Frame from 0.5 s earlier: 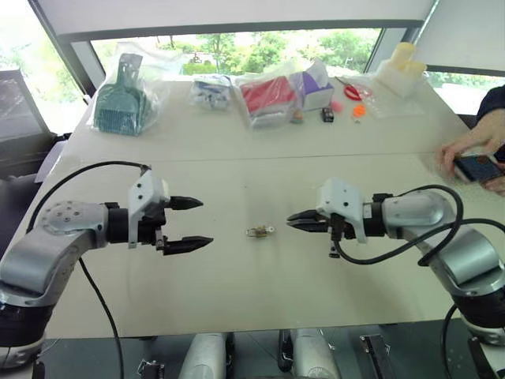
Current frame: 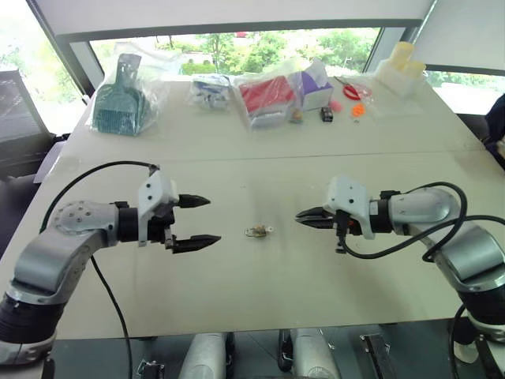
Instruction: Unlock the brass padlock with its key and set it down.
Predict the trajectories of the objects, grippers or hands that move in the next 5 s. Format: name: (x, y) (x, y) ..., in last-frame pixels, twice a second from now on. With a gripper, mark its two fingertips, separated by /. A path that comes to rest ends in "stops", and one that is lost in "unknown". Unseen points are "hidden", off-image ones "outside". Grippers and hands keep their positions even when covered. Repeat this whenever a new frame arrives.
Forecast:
brass padlock: (257, 232) (257, 232) (257, 232) (258, 232) (258, 233) (254, 214) (249, 192) (246, 174) stops
small silver key: (271, 230) (271, 230) (271, 230) (271, 231) (271, 232) (267, 213) (264, 192) (261, 174) stops
left gripper: (211, 201)/(222, 237) (227, 205)/(238, 239) (243, 209)/(253, 242) (255, 216)/(263, 240) (265, 227)/(267, 238) (262, 209)/(263, 220) (257, 188)/(259, 198) (255, 171)/(256, 180) stops
right gripper: (295, 216)/(295, 220) (297, 214)/(297, 218) (298, 212)/(298, 216) (298, 213)/(297, 217) (298, 216)/(297, 220) (284, 195)/(284, 210) (267, 170)/(268, 198) (253, 148)/(254, 186) (255, 167)/(256, 176) (255, 174)/(256, 177) (255, 170)/(255, 178)

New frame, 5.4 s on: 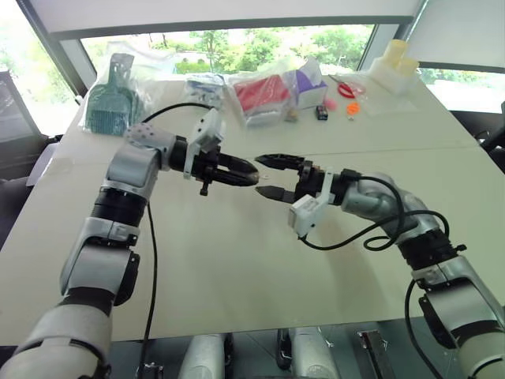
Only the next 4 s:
brass padlock: (249, 175) (248, 177) (248, 176) (247, 176) (246, 175) (247, 175) (247, 174) (246, 183) (247, 196)
small silver key: (264, 177) (263, 178) hidden hidden hidden hidden hidden hidden (260, 201)
left gripper: (258, 171)/(258, 182) (257, 173)/(256, 184) (258, 170)/(256, 182) (253, 159)/(253, 175) (249, 149)/(250, 169) (241, 172)/(241, 177) (241, 174)/(241, 176) (227, 167)/(227, 170) (225, 165)/(225, 167)
right gripper: (254, 159)/(255, 188) (249, 157)/(252, 184) (252, 172)/(250, 180) (249, 172)/(249, 179) (247, 172)/(247, 178) (247, 172)/(247, 178) (246, 171)/(246, 178) (244, 180)/(244, 186) (244, 191)/(249, 203)

